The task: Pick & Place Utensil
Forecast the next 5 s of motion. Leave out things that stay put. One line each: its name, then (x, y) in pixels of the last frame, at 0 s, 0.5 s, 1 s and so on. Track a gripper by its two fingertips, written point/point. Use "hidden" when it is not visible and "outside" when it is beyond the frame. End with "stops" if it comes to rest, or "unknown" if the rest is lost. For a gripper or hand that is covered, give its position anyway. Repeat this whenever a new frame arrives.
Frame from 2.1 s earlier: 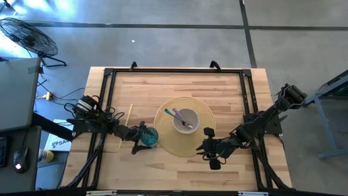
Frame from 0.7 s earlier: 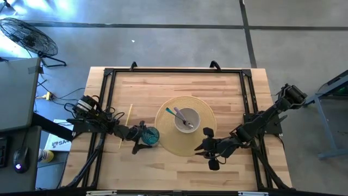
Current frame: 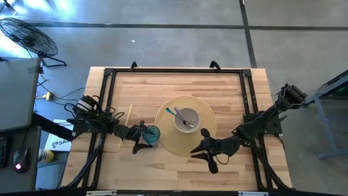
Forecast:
teal translucent cup: (151, 136) (151, 137) (151, 138) (154, 130) (162, 109) (170, 88) (178, 86) (186, 84) (194, 83) (198, 87) (200, 91)
robot's left gripper: (155, 135)/(153, 146) (154, 137)/(151, 148) (157, 141)/(153, 153) (158, 131)/(155, 142) (168, 114)/(168, 125) (171, 90)/(174, 101) (175, 83)/(179, 92) (183, 83)/(187, 92) (191, 85)/(194, 94) (196, 88)/(198, 97) (198, 93)/(199, 102)
robot's right gripper: (191, 157)/(190, 154) (189, 147)/(189, 144) (188, 147)/(188, 144) (188, 150)/(188, 147) (188, 143)/(188, 140) (194, 137)/(194, 135) (198, 130)/(198, 129) (202, 129)/(203, 128) (204, 132)/(204, 131) (213, 120)/(213, 120) (213, 111)/(216, 106)

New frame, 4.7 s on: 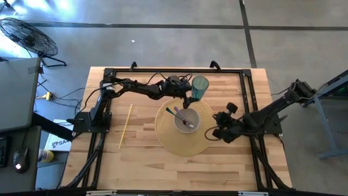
teal translucent cup: (199, 88) (201, 93) (201, 93) (202, 96) (203, 99) (203, 99) (203, 99) (204, 98) (204, 97) stops
robot's left gripper: (196, 89)/(199, 99) (198, 94)/(199, 104) (198, 95)/(199, 105) (201, 98)/(200, 109) (202, 99)/(202, 110) (202, 102)/(201, 112) (202, 101)/(201, 112) (201, 100)/(200, 113) (200, 101)/(200, 113) (193, 95)/(194, 108) (181, 91)/(184, 104)
robot's right gripper: (213, 116)/(213, 115) (213, 110)/(217, 104) (206, 109)/(212, 98) (202, 110)/(207, 98) (202, 110)/(206, 97) (197, 111)/(200, 98) (197, 108)/(200, 97) (197, 106)/(201, 95) (198, 105)/(202, 94) (198, 104)/(203, 93) (199, 103)/(205, 92)

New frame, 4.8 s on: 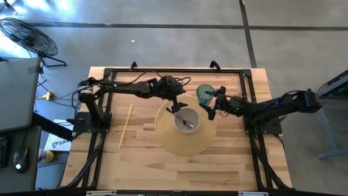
robot's left gripper: (185, 93)/(187, 105) (174, 90)/(177, 102) (174, 94)/(177, 107) (174, 97)/(177, 109) (174, 99)/(176, 111) (175, 101)/(176, 113) (173, 102)/(174, 114) (168, 96)/(170, 109) (156, 98)/(160, 109) (137, 106)/(145, 114) (120, 113)/(132, 118)
robot's right gripper: (199, 103)/(204, 92) (204, 101)/(210, 91) (202, 102)/(206, 92) (197, 102)/(202, 92) (195, 103)/(200, 93) (194, 105)/(199, 94) (195, 107)/(200, 96) (196, 107)/(201, 96) (201, 109)/(205, 97) (205, 110)/(210, 98) (207, 107)/(213, 96)

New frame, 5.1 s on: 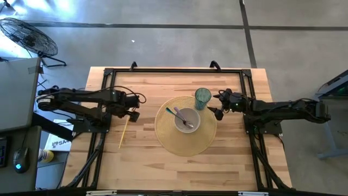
yellow straw: (126, 126) (126, 126) (126, 126) (127, 127) (128, 128) (129, 128) (129, 127) (129, 125) (149, 110) (170, 100) (182, 102)
robot's left gripper: (120, 115)/(132, 120) (123, 112)/(134, 117) (125, 111)/(136, 117) (129, 115)/(139, 121) (132, 116)/(137, 119) (133, 117)/(135, 118) (132, 118)/(134, 119) (136, 114)/(136, 114) (158, 99)/(158, 99) (178, 90)/(178, 90) (188, 95)/(188, 95)
robot's right gripper: (207, 107)/(213, 96) (207, 106)/(213, 95) (207, 105)/(213, 95) (207, 106)/(213, 95) (207, 106)/(213, 95) (207, 106)/(213, 95) (207, 106)/(213, 95) (207, 105)/(213, 94) (207, 105)/(212, 92) (208, 108)/(209, 94) (195, 109)/(197, 96)

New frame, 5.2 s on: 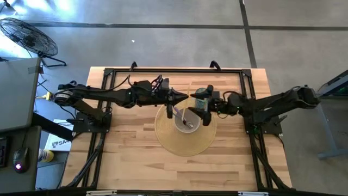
yellow straw: (186, 103) (186, 105) (187, 105) (190, 101) (200, 92) (209, 87) (203, 95) (199, 99) stops
robot's left gripper: (188, 96)/(188, 96) (188, 101)/(188, 101) (188, 99)/(188, 99) (187, 98)/(188, 101) (169, 91)/(170, 99) (165, 91)/(167, 99) (154, 78)/(157, 85) (136, 80)/(139, 87) (141, 97)/(141, 105) (143, 100)/(143, 107) (144, 102)/(144, 109)
robot's right gripper: (189, 107)/(191, 95) (184, 105)/(185, 96) (184, 103)/(184, 99) (184, 101)/(184, 101) (204, 85)/(204, 85) (208, 82)/(208, 82) (205, 86)/(208, 83) (211, 87)/(214, 83) (213, 104)/(214, 101) (219, 108)/(219, 107) (216, 115)/(216, 115)

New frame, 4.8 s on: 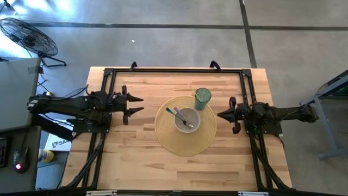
robot's left gripper: (143, 100)/(144, 107) (141, 108)/(140, 115) (139, 108)/(139, 115) stops

